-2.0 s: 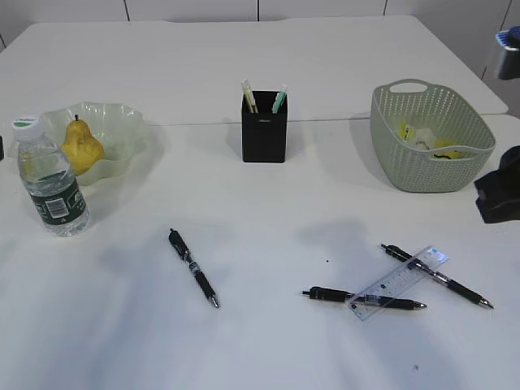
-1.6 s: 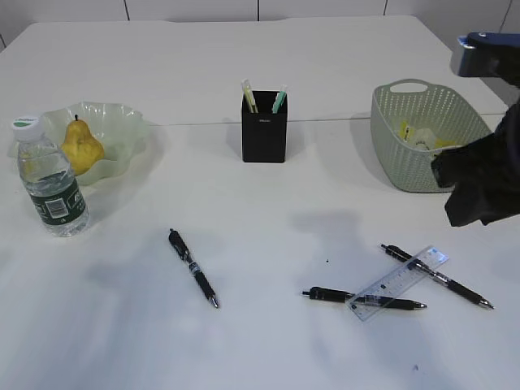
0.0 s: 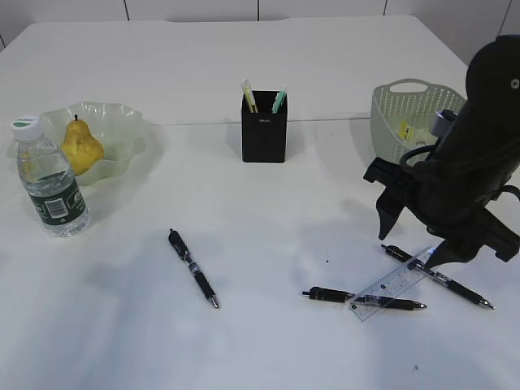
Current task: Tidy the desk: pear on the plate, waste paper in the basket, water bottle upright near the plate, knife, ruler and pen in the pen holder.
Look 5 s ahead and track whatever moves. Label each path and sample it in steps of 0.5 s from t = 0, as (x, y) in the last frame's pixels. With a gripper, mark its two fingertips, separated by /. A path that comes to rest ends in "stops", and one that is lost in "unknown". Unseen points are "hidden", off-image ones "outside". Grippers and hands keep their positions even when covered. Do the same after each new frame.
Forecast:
robot's right gripper: (385, 239)/(428, 266) (383, 252)/(423, 280) (384, 258)/(423, 285) (389, 263)/(428, 289) (390, 256)/(428, 282) (387, 257)/(424, 284) (387, 261)/(424, 288) (393, 261)/(429, 288) (389, 260)/(424, 287) (387, 263)/(422, 290) (385, 263)/(419, 291)

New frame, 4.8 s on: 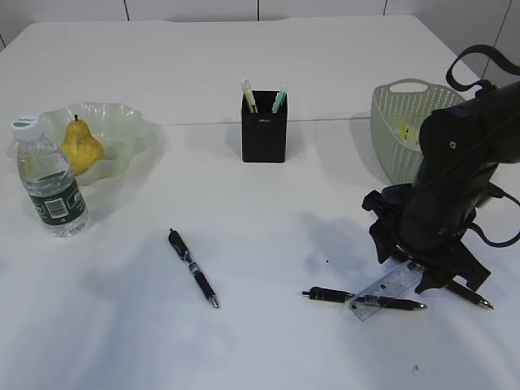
robot's right gripper: (385, 264)/(420, 291) (385, 267)/(419, 295) (385, 268)/(419, 295) (385, 270)/(419, 297) (385, 272)/(419, 299) (385, 272)/(419, 299) (388, 275)/(415, 296) (389, 276)/(414, 296) (388, 280)/(413, 299) stops

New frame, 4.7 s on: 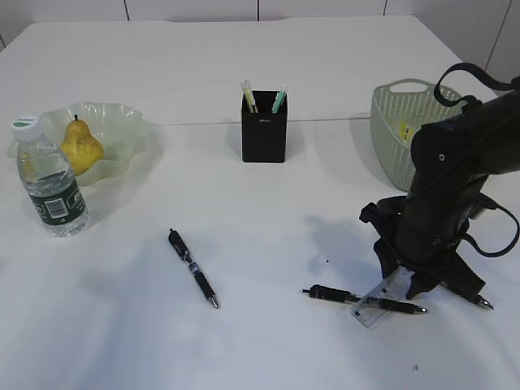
clear plastic ruler: (397, 285) (397, 282) (397, 278) (398, 278) (392, 268) (374, 211) (353, 136) (331, 69) (320, 42) (299, 36) (277, 34)
robot's right gripper: (390, 281)/(411, 298) (391, 281)/(413, 297) (390, 280)/(413, 296) (391, 276)/(415, 291) (382, 278)/(407, 290) (359, 221)/(384, 228) (339, 130)/(362, 135) (322, 51)/(343, 56) (312, 31)/(333, 29) (285, 16)/(304, 11) (260, 12)/(279, 7)

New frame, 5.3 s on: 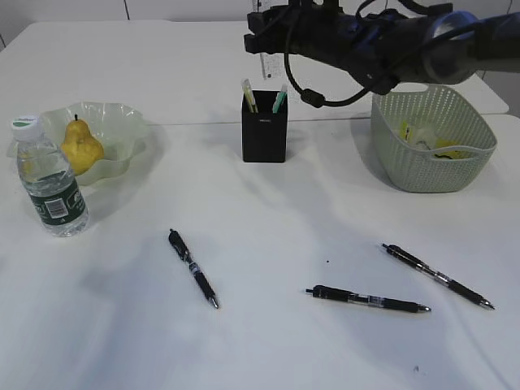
clear plastic ruler: (267, 33) (266, 38) (265, 42) (266, 49) (270, 60) (270, 62) (274, 62) (277, 60) (270, 99) (267, 110) (267, 110)
robot's right gripper: (256, 22)/(274, 16) (260, 46)/(277, 41) (260, 50)/(277, 45) (260, 53)/(276, 49) (265, 65)/(281, 61) (266, 66)/(282, 63) (270, 72)/(287, 69) (272, 61)/(290, 60) (266, 69)/(287, 68) (271, 71)/(294, 70) (289, 28)/(315, 26)

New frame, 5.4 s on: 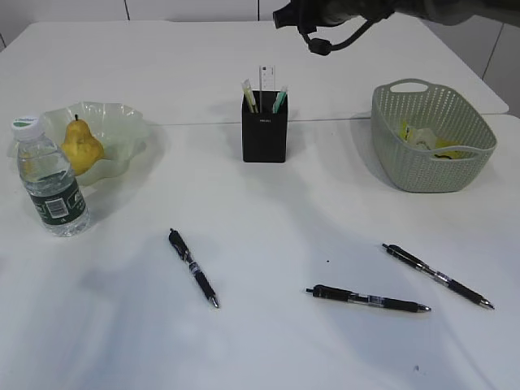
robot's right gripper: (303, 17)/(329, 8) (328, 52)/(350, 33) (342, 60)/(370, 47) (358, 31)/(391, 22) (433, 112)/(466, 94) (455, 160)/(483, 137) (417, 208)/(440, 187) (387, 210)/(408, 191) (411, 221)/(432, 206) (417, 260)/(434, 241) (419, 262)/(436, 246)

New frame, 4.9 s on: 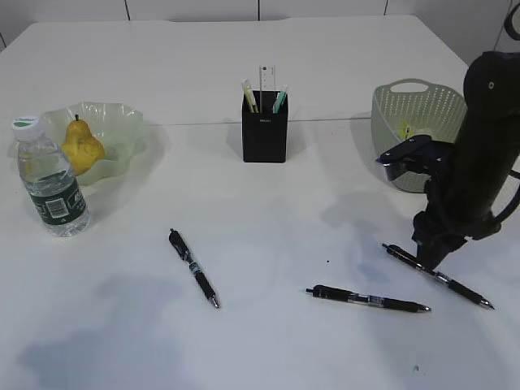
black click pen: (437, 276) (437, 276) (437, 276) (437, 276) (437, 276) (437, 277) (437, 279) (437, 280) (431, 276) (401, 241) (383, 221)
robot's right gripper: (425, 267)/(442, 250) (411, 262)/(426, 247) (411, 271)/(426, 256) (410, 279)/(424, 264) (409, 280)/(424, 264) (409, 280)/(424, 264) (418, 277)/(424, 270) (418, 277)/(424, 271) (415, 276)/(420, 272) (390, 234)/(396, 231) (356, 181)/(362, 179)

